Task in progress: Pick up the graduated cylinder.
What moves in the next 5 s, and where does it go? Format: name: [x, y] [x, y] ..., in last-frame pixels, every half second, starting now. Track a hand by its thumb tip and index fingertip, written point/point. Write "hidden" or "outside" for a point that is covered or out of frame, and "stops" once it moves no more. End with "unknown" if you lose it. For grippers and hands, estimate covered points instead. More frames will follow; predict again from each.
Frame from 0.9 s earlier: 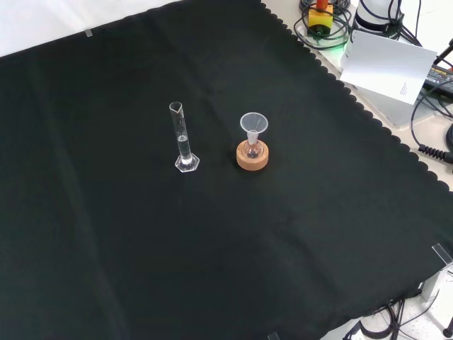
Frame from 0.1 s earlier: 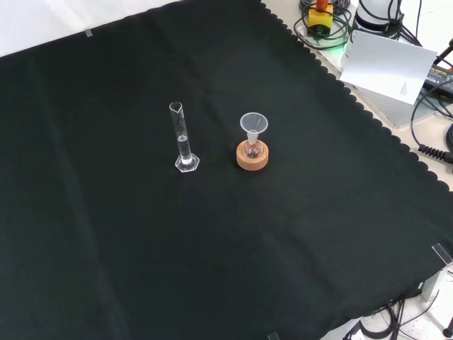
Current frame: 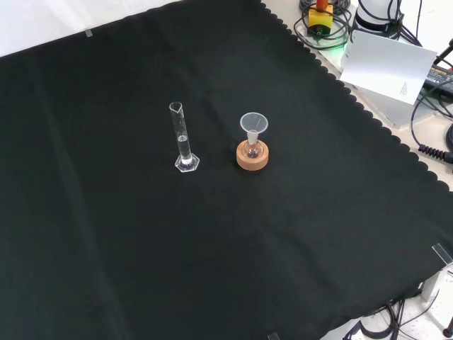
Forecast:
robot hand: outside outside [212, 11]/[165, 1] [202, 55]/[154, 51] [202, 65]/[151, 58] [204, 89]/[153, 86] [204, 106]/[153, 103] [202, 119]/[152, 117] [201, 128]/[152, 127] [202, 131]/[152, 129] [202, 134]/[152, 133]

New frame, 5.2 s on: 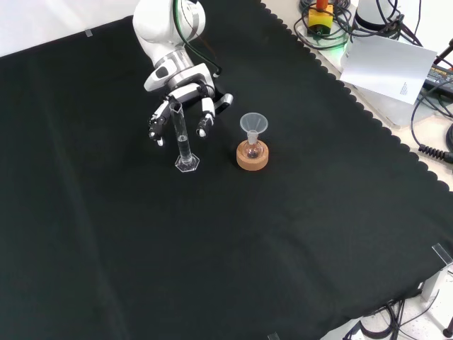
glass graduated cylinder: [183, 140] [183, 140] [183, 140] [183, 140] [183, 140] [183, 140] [181, 138] [179, 136] [181, 136] [182, 132] [184, 117]
robot hand: [202, 135]/[152, 135] [200, 136]/[152, 135] [199, 139]/[155, 139] [199, 140]/[161, 142] [197, 140]/[165, 143] [195, 142]/[167, 144] [191, 141]/[169, 144] [188, 141]/[170, 144] [191, 142]/[173, 144] [192, 139]/[174, 139] [195, 125]/[177, 124]

